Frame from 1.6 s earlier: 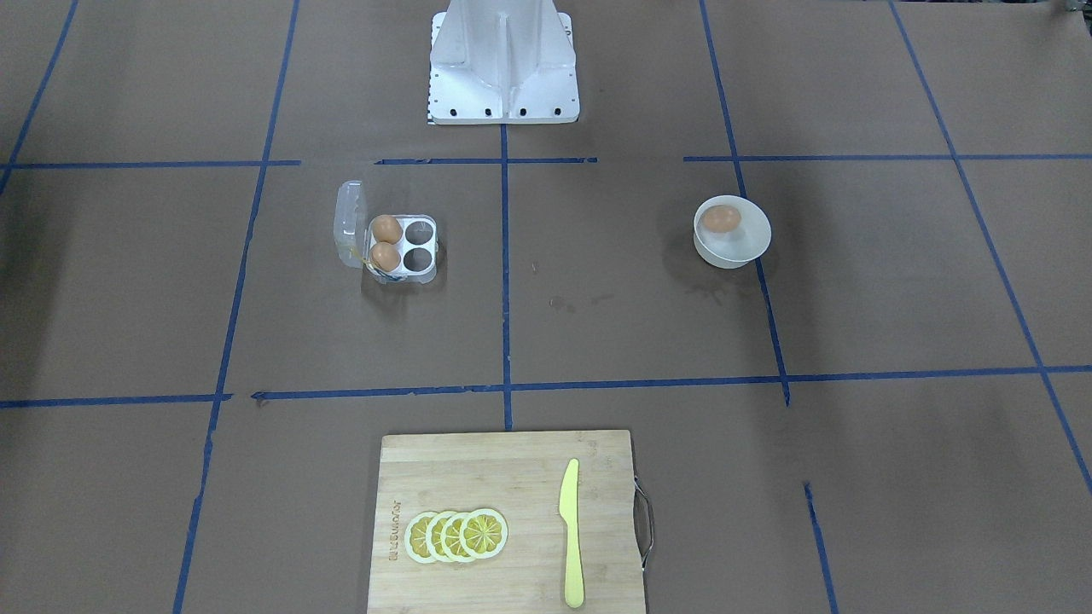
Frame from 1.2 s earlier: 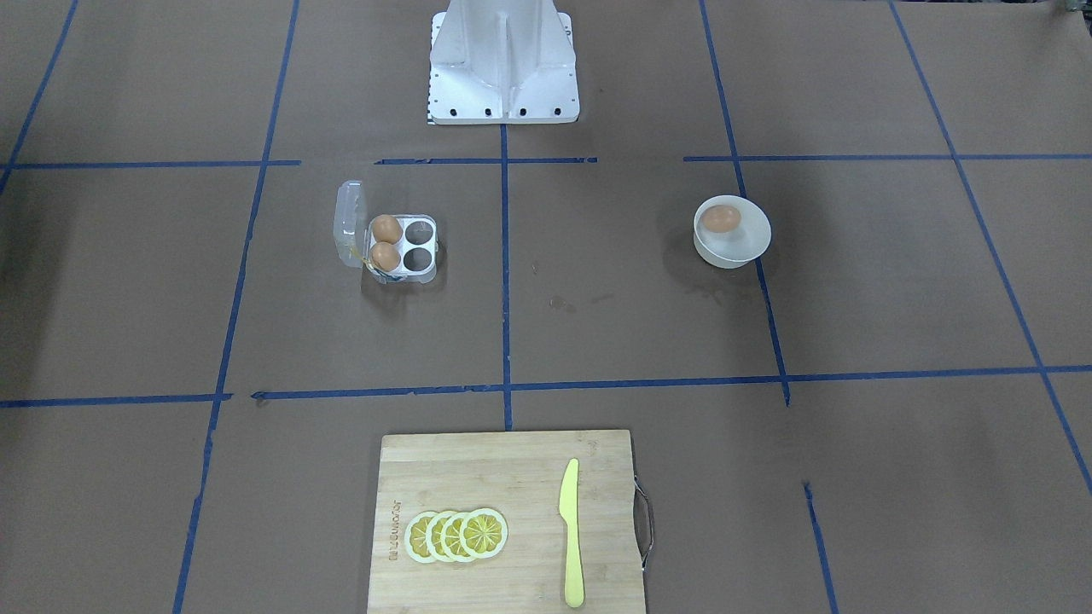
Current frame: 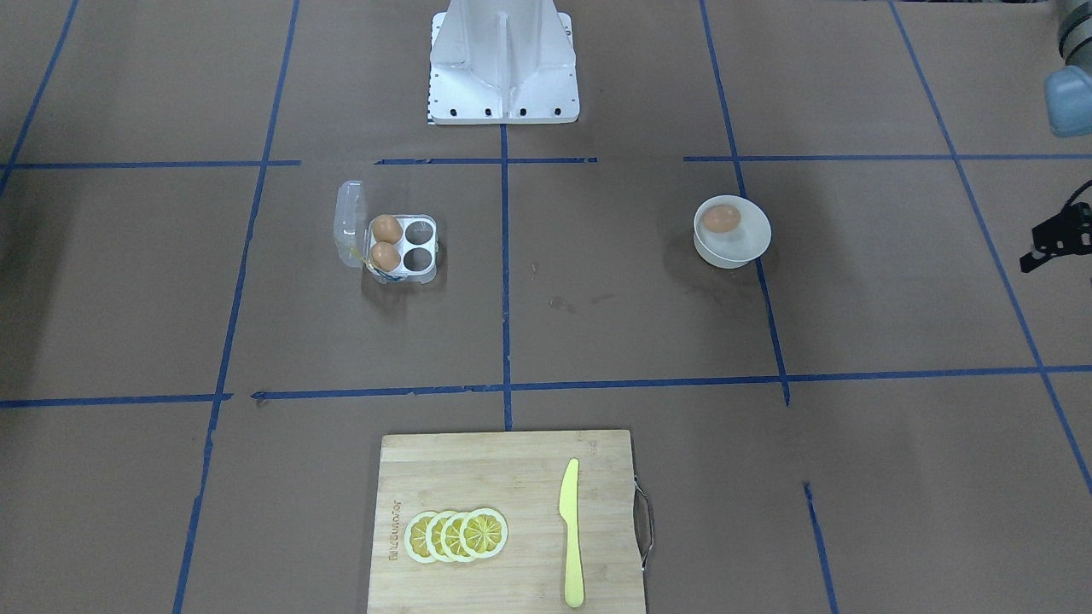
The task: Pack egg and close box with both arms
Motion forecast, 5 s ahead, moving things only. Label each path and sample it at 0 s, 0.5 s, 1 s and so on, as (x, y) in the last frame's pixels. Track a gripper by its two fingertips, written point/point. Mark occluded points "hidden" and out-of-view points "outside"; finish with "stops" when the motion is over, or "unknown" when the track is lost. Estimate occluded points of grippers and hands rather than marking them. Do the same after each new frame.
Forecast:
robot's left gripper: (1088, 285)/(1023, 266) (894, 273)/(843, 233) (771, 240)/(737, 196) (726, 236)/(700, 193) (723, 242)/(699, 199) (732, 246)/(710, 205) (737, 250)/(717, 211) stops

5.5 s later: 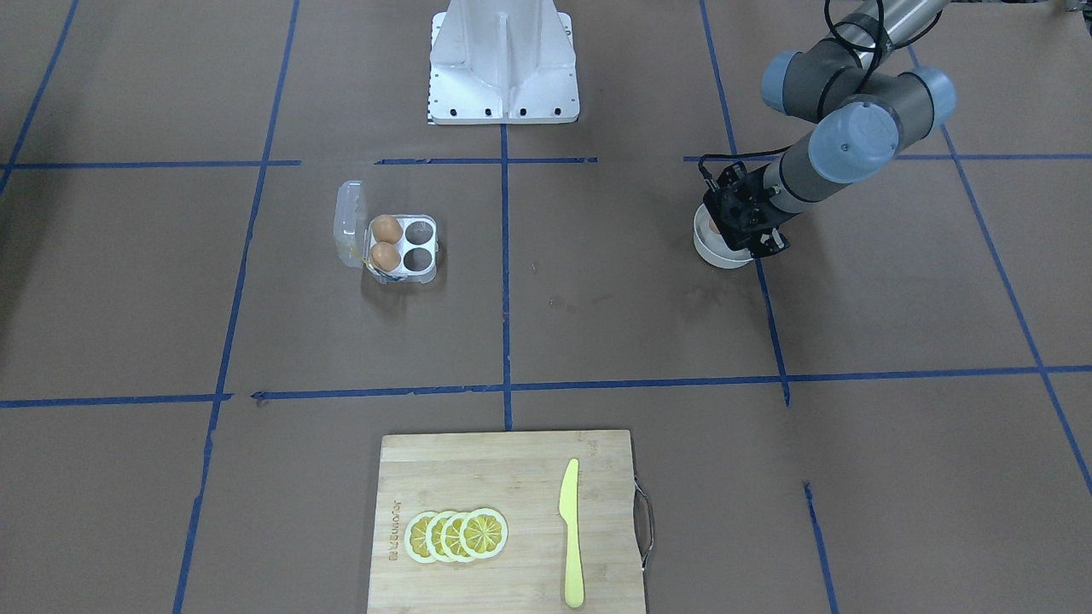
brown egg: (722, 218) hidden hidden hidden (735, 211) (694, 223) (640, 240) hidden hidden hidden hidden
robot's left gripper: (733, 247)/(714, 213) (732, 246)/(714, 214) (736, 244)/(720, 216) (742, 236)/(728, 212) (738, 226)/(723, 201) (705, 235)/(687, 209) (647, 257)/(623, 234) (551, 251)/(526, 228) (456, 238)/(432, 217) (422, 243)/(399, 223) (416, 242)/(393, 223)

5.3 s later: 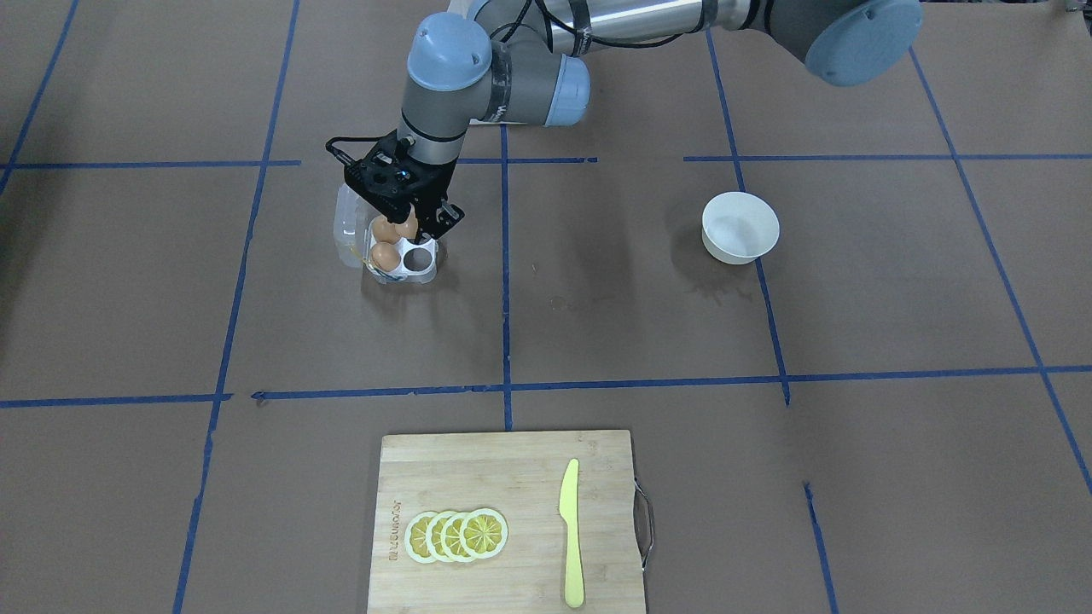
robot's left gripper: (416, 242)/(393, 223) (416, 242)/(386, 219) (427, 246)/(378, 211) (458, 255)/(403, 221) (612, 282)/(550, 251) (818, 329)/(747, 295) (915, 331)/(838, 298) (919, 330)/(843, 298) (924, 330)/(847, 298) (993, 327)/(913, 296) outside/(1036, 277)
robot's right gripper: outside outside outside outside (1, 275)/outside (160, 274)/(135, 277) (264, 252)/(264, 252) (380, 234)/(380, 234) (442, 200)/(442, 200) (334, 230)/(311, 229) (120, 251)/(51, 253)

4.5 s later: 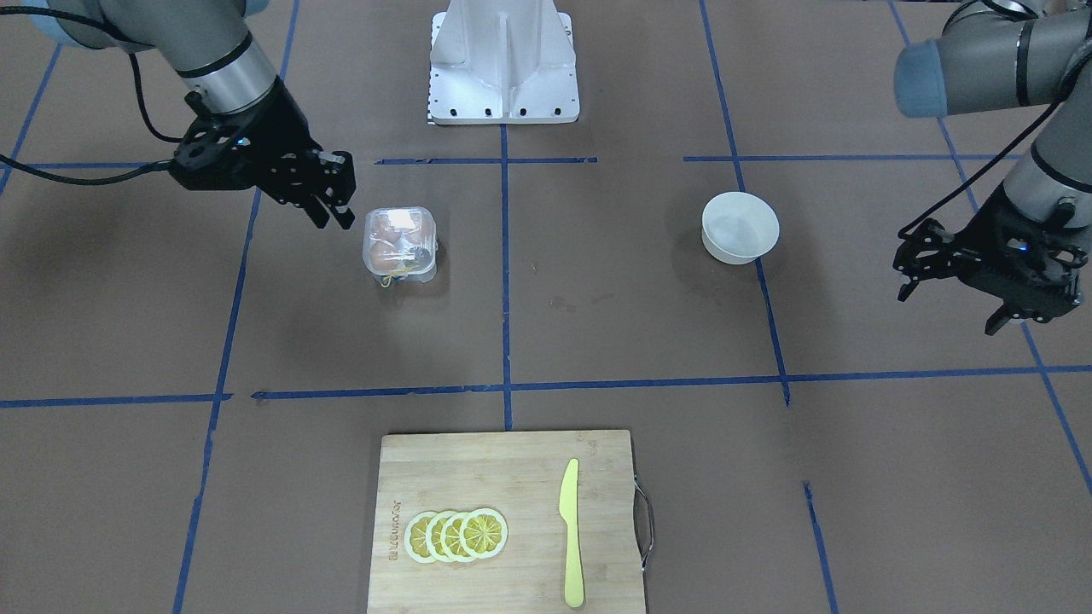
robot's left gripper: (984, 327)/(904, 297) outside/(1024, 279) outside outside outside outside outside outside outside outside outside
robot's right gripper: (346, 226)/(328, 226) (142, 249)/(76, 251) outside outside outside outside outside outside outside outside outside

